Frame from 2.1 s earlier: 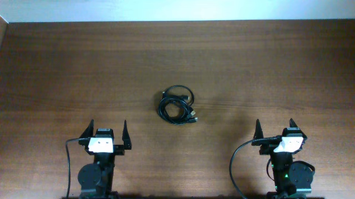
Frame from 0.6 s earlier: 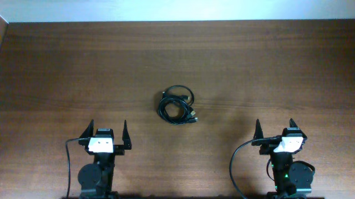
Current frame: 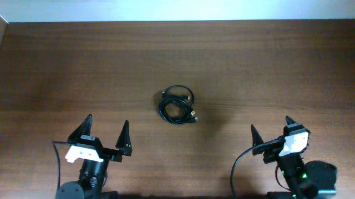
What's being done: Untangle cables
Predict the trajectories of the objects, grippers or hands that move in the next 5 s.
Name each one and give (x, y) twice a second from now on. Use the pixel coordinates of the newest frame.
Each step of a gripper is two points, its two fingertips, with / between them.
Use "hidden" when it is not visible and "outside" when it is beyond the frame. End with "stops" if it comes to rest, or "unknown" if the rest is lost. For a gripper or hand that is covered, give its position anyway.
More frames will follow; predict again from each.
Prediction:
black USB cable with gold plug: (176, 106) (176, 106) (176, 106) (176, 106) (177, 106) (174, 105) (170, 103) (166, 101) (160, 98) (155, 95) (152, 90)
thick black cable with silver plug: (176, 108) (176, 108) (176, 108) (176, 108) (176, 109) (174, 108) (171, 107) (167, 106) (166, 105) (165, 104) (167, 102)
thin black cable: (177, 109) (177, 109) (177, 109) (177, 109) (177, 110) (175, 110) (172, 109) (169, 109) stops
robot's left gripper: (93, 114)/(126, 120) (100, 106)/(132, 111) (106, 115)/(136, 118) (106, 111)/(136, 115) (105, 107)/(136, 112) (106, 107)/(136, 112) (107, 113)/(137, 117) (114, 113)/(142, 118) (130, 112)/(148, 104) stops
robot's right gripper: (253, 125)/(285, 117) (257, 121)/(290, 110) (236, 104)/(259, 100) (180, 99)/(196, 87) (176, 103)/(181, 98) (168, 82)/(168, 82) (165, 60)/(166, 60) (167, 75)/(167, 75) (166, 78)/(166, 78) (140, 83)/(140, 83) (149, 49)/(149, 49)

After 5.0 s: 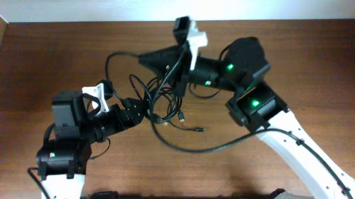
black USB cable with gold plug: (150, 91) (183, 70) (181, 66) (169, 74) (156, 84) (156, 88) (184, 71) (214, 67) (230, 73) (245, 85) (222, 72)
thick black cable with silver plug: (165, 103) (192, 86) (190, 84) (181, 92) (172, 102) (166, 109) (166, 106) (158, 104) (139, 102) (162, 108) (171, 111)
thin black cable: (168, 107) (195, 88) (194, 86) (184, 94) (173, 103) (168, 109) (168, 105) (166, 96) (157, 105) (183, 114) (194, 115)
robot's left gripper: (131, 112)/(149, 103) (131, 112)/(150, 104) (143, 103)/(159, 113) (141, 103)/(151, 107) (142, 100)/(151, 102) (146, 100)/(146, 100) (146, 100)/(146, 100) (146, 100)/(146, 100) (97, 89)/(98, 89) (97, 88)/(98, 88) (112, 91)/(126, 93)
robot's right gripper: (144, 54)/(144, 54) (194, 28)/(194, 28) (192, 29)/(192, 29) (160, 42)/(160, 42) (147, 55)/(147, 55) (141, 61)/(141, 61) (220, 24)/(220, 24) (290, 24)/(290, 24) (327, 32)/(328, 32) outside (284, 20)/(284, 20)

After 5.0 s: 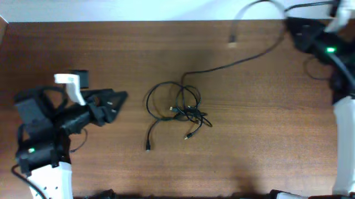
black USB cable with gold plug: (222, 72) (184, 75) (171, 75) (172, 91) (174, 86) (169, 79) (170, 79) (177, 78) (196, 64) (253, 59) (337, 84)
thin black cable: (194, 115) (194, 114) (194, 114) (194, 114) (192, 113) (192, 113) (192, 113) (192, 113) (195, 110) (198, 107) (198, 107)
robot's left gripper: (112, 91)/(126, 93) (138, 92)/(158, 104) (163, 92)/(170, 100) (169, 93)/(169, 93) (161, 71)/(161, 71) (150, 52)/(150, 52) (155, 48)/(155, 48) (163, 50)/(164, 49) (158, 63)/(170, 53) (157, 67)/(175, 66) (143, 74)/(165, 74)
robot's right gripper: (284, 20)/(284, 20) (191, 29)/(191, 29) (177, 28)/(177, 28) (204, 25)/(210, 27) (205, 56)/(216, 47) (172, 86)/(175, 68) (168, 82)/(170, 69) (168, 72)/(168, 72) (199, 1)/(199, 1) (252, 12)/(252, 12) outside

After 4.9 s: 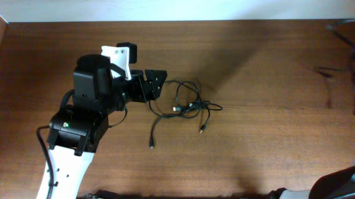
black USB cable with gold plug: (336, 69) (343, 145) (345, 152) (345, 148) stops
thick black cable with silver plug: (173, 108) (173, 108) (173, 108) (173, 108) (175, 104) (179, 97) (181, 74) (179, 62) (202, 57) (244, 51) (244, 55)
thin black cable: (198, 107) (198, 107) (198, 107) (198, 107) (194, 103) (187, 95) (176, 101) (165, 101) (150, 92) (133, 80) (114, 77)
robot's left gripper: (144, 72)/(166, 73) (143, 78)/(165, 78) (144, 79)/(166, 80) (144, 91)/(165, 90) (143, 92)/(165, 91) (141, 95)/(166, 97) (145, 99)/(169, 102) (160, 87)/(160, 87) (150, 97)/(150, 97) (91, 89)/(91, 89) (40, 88)/(40, 88)
robot's right gripper: outside outside outside (223, 95)/(243, 90) (213, 105)/(214, 104) (187, 85)/(187, 85) (191, 35)/(191, 35) (192, 31)/(192, 31) outside outside outside

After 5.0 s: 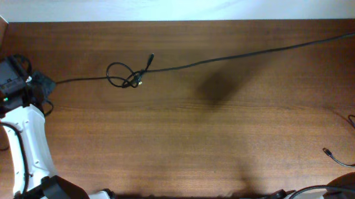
thick black cable with silver plug: (244, 55) (230, 103) (226, 106) (219, 94) (213, 80) (210, 72) (213, 73) (220, 74) (195, 67) (179, 59) (177, 58)
thin black cable: (114, 77) (136, 66) (173, 72) (191, 97) (188, 97) (195, 98) (195, 98) (195, 98) (193, 95) (183, 84) (180, 81)
robot's left gripper: (40, 88)/(40, 88) (126, 49)/(126, 49) (127, 33)/(127, 34) (133, 46)/(134, 44) (164, 72)/(170, 91) (163, 82)/(179, 93) (198, 81)/(202, 85) (200, 84)/(200, 84) (191, 29)/(191, 29) outside outside
robot's right gripper: outside (298, 20)/(296, 16) (196, 77)/(194, 68) (187, 54)/(187, 54) (187, 46)/(187, 46) (198, 20)/(198, 20) (214, 4)/(214, 4) outside (207, 61)/(215, 50) (193, 67)/(198, 43) (184, 59)/(185, 51)

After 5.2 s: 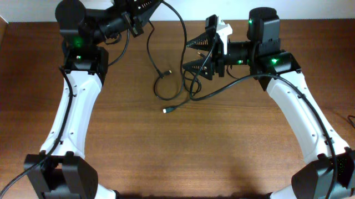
thick black cable with silver plug: (176, 58) (179, 58) (238, 42) (303, 68) (341, 91) hidden (343, 97) stops
thin black cable: (180, 81) (180, 80) (187, 90) (189, 92) (189, 92) (189, 92) (183, 74) (230, 44) (316, 39) hidden hidden
robot's left gripper: outside outside (165, 20)/(165, 11) (173, 32)/(175, 25) (188, 47)/(189, 42) (162, 35)/(163, 33) (120, 83)/(132, 74) (147, 92)/(160, 87) (148, 89)/(162, 85) (148, 87)/(162, 83) (145, 66)/(158, 64)
robot's right gripper: (183, 65)/(186, 45) (188, 48)/(188, 48) outside outside outside (213, 84)/(234, 75) (192, 99)/(192, 99) outside outside outside (302, 30)/(317, 30)

